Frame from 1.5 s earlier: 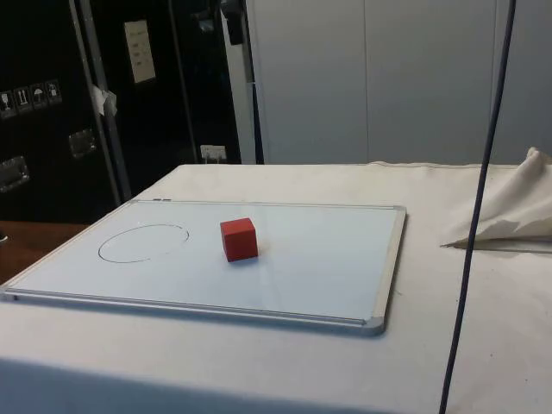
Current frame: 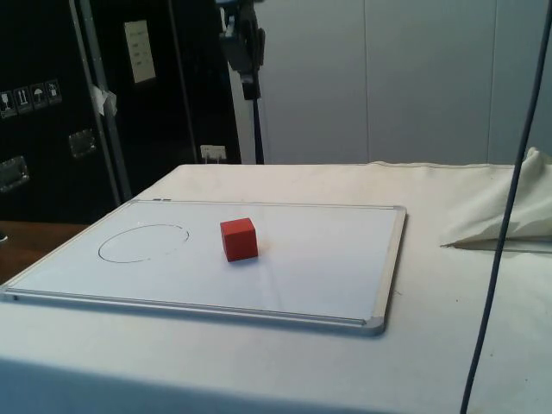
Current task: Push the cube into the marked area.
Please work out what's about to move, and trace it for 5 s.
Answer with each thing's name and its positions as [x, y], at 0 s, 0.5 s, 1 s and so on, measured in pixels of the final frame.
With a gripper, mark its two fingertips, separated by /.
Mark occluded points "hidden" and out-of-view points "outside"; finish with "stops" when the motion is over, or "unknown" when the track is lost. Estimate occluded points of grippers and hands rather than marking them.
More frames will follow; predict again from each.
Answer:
red cube: [239, 239] [239, 239] [239, 239] [239, 239] [239, 239] [231, 239] [226, 239] [216, 238] [200, 237] [185, 238] [171, 239]
black robot gripper: [250, 98]/[254, 97] [262, 140]/[265, 138] [267, 176]/[269, 174] [269, 209]/[272, 206] [266, 239]/[269, 236] [254, 256]/[257, 253] [250, 259]/[253, 255] [239, 248]/[242, 245] [220, 241]/[223, 239] [203, 241]/[206, 239] [185, 241]/[190, 239]

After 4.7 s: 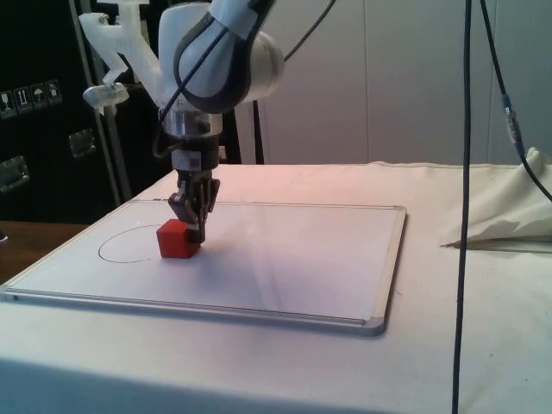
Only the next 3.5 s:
red cube: [179, 238] [164, 239] [149, 240] [137, 239] [133, 238] stops
black robot gripper: [196, 241]/[199, 239] [178, 247]/[182, 244] [163, 256]/[167, 254] [147, 255]/[152, 253] [139, 244]/[144, 242] [141, 230]/[146, 228] [142, 211]/[146, 209] [150, 195]/[155, 194]

